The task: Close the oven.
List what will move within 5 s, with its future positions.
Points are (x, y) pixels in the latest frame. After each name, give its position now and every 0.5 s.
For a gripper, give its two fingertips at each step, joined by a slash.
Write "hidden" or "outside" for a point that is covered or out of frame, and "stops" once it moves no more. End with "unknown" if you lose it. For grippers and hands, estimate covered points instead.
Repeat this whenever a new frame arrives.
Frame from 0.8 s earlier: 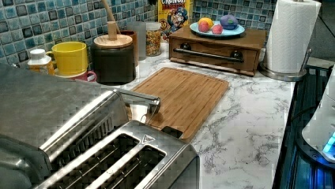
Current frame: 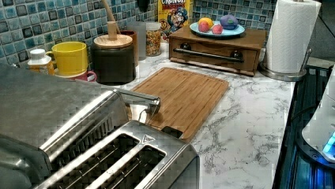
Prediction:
black robot gripper: (142, 12)/(145, 11) (144, 38)/(148, 36) (147, 63)/(150, 62) (137, 75)/(141, 73) (119, 76)/(123, 75) (111, 82)/(115, 81) (112, 84)/(116, 84) (113, 86)/(117, 86) (115, 88)/(120, 88) (118, 87)/(122, 87) (119, 84)/(124, 84)

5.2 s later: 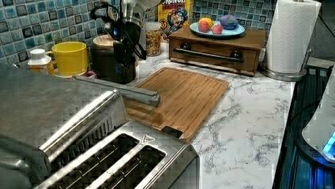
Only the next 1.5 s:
toaster oven door with metal handle: (117, 99) (111, 93) (119, 102) (119, 102)
black robot gripper: (120, 82)/(125, 82) (101, 70)/(106, 70) (51, 60)/(57, 60) (22, 78)/(29, 78)

